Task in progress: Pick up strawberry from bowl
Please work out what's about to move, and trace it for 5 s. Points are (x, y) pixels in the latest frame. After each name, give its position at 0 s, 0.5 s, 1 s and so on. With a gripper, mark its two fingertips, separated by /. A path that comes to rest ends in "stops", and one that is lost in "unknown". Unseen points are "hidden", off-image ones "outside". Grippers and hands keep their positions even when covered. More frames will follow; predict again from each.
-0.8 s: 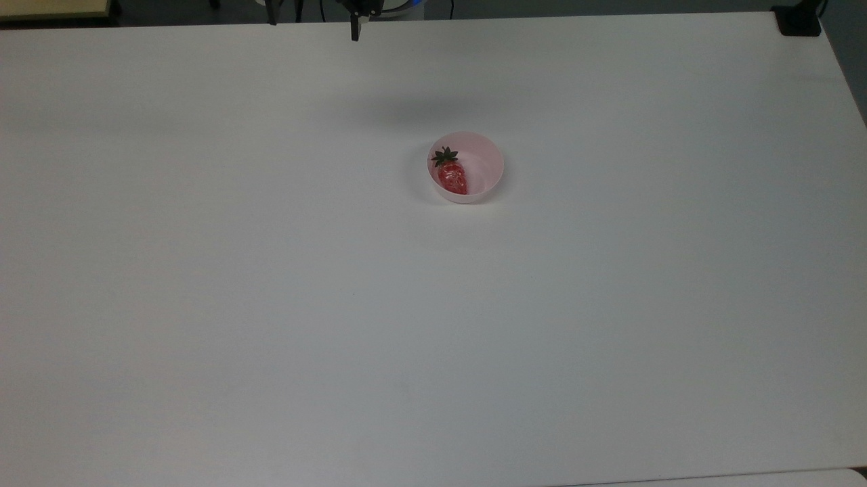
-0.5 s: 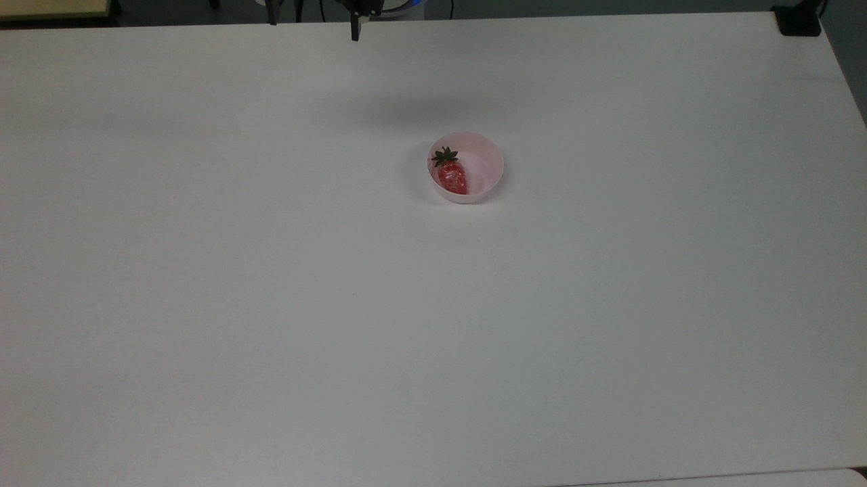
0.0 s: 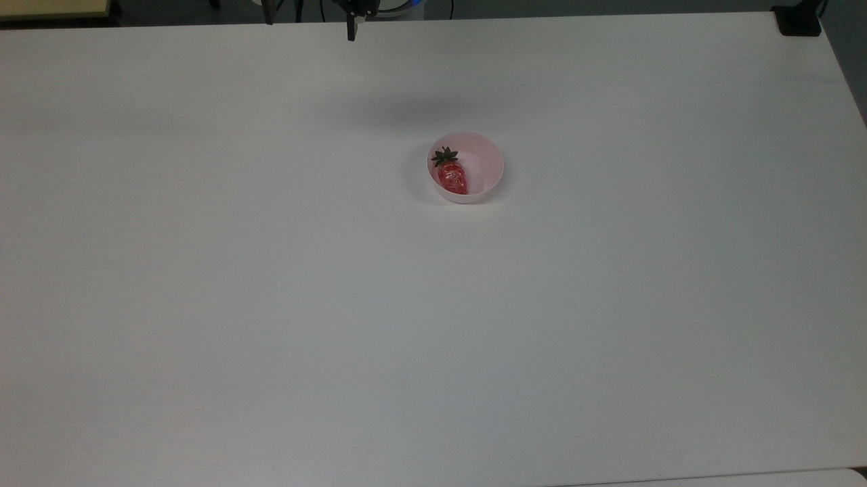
gripper: (278, 25)/(350, 40) (268, 23)/(342, 30) (290, 32)/(362, 25) (374, 82)/(438, 81) (421, 133)/(478, 142) (434, 159)/(487, 167) (438, 167)/(483, 175) (431, 164)/(487, 173) (446, 160)/(500, 169) (447, 171)/(501, 182) (450, 178)/(485, 184)

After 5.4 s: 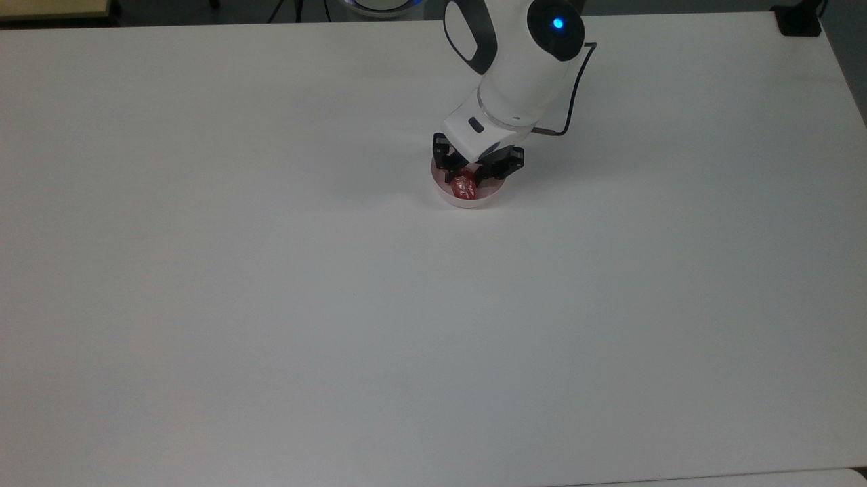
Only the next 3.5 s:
red toy strawberry: (463, 179) (461, 182) (448, 180) (368, 180) (267, 181) (278, 199) (328, 211) (344, 226)
gripper: (455, 181)/(478, 185) (450, 181)/(475, 187) (441, 179)/(467, 186) (355, 180)/(382, 188) (243, 170)/(271, 175) (217, 177)/(273, 184) (221, 119)/(287, 134) (270, 65)/(339, 87)

